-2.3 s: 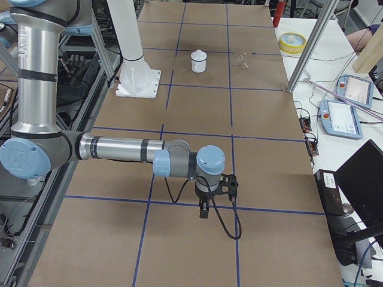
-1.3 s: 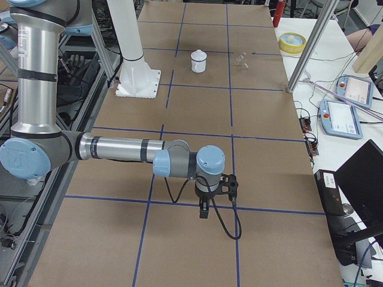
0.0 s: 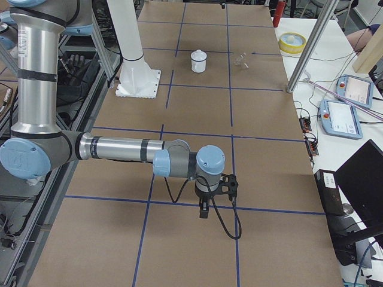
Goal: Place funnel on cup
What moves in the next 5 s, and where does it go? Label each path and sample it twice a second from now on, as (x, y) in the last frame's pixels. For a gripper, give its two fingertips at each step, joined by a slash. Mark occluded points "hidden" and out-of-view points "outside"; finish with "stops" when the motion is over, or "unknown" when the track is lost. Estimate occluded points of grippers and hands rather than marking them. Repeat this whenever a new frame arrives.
white lid with knob: (199, 54) (199, 54) (199, 54) (199, 54) (199, 54) (199, 54) (199, 54) (195, 47) (191, 41) (188, 43) (186, 48)
robot's left gripper: (220, 8)/(221, 11) (214, 20)/(217, 23) (204, 36)/(209, 41) (199, 47)/(204, 53) (198, 49)/(202, 54) (196, 51)/(200, 57) (197, 53)/(199, 55) (198, 40)/(200, 42) (189, 35)/(191, 38) (185, 47)/(187, 49) (182, 52)/(184, 54)

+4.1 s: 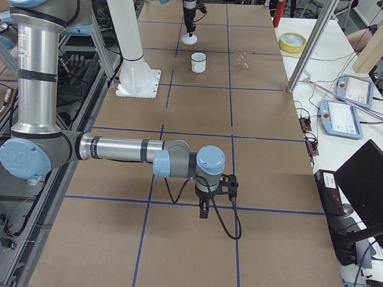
white lid with knob: (190, 39) (188, 44) (186, 49) (185, 54) (187, 53) stops
robot's left gripper: (188, 37)/(190, 39) (184, 49)/(185, 51) (182, 52)/(184, 54) (183, 51)/(185, 53) (187, 51)/(189, 53) (189, 48)/(193, 52) (207, 31)/(212, 35) (227, 29)/(235, 30) (240, 38)/(249, 33) (241, 46)/(250, 41) (235, 54)/(244, 50)

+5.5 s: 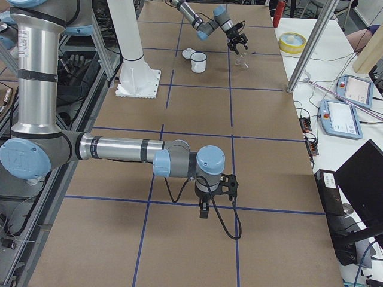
clear glass funnel: (241, 60) (241, 60) (241, 60) (241, 60) (241, 60) (244, 52) (228, 49) (209, 47) (197, 46) (197, 48) (197, 50)
robot's left gripper: (237, 56)/(245, 52) (241, 57)/(248, 52) (241, 58)/(247, 55) (242, 58)/(245, 56) (243, 58)/(244, 57) (247, 49)/(247, 48) (236, 42)/(236, 42) (215, 45)/(216, 45) (203, 50)/(203, 51) (204, 51)/(205, 52) (202, 56)/(202, 56)

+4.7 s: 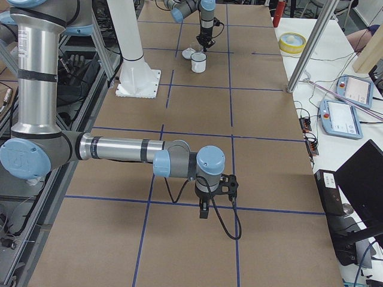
robot's left gripper: (203, 53)/(204, 54) (201, 56)/(202, 57) (203, 57)/(203, 57) (203, 59)/(204, 59) (203, 59)/(203, 59) (202, 59)/(203, 60) (200, 56)/(206, 60) (208, 38)/(216, 44) (221, 18)/(225, 23) (223, 4)/(223, 9) outside/(218, 2)

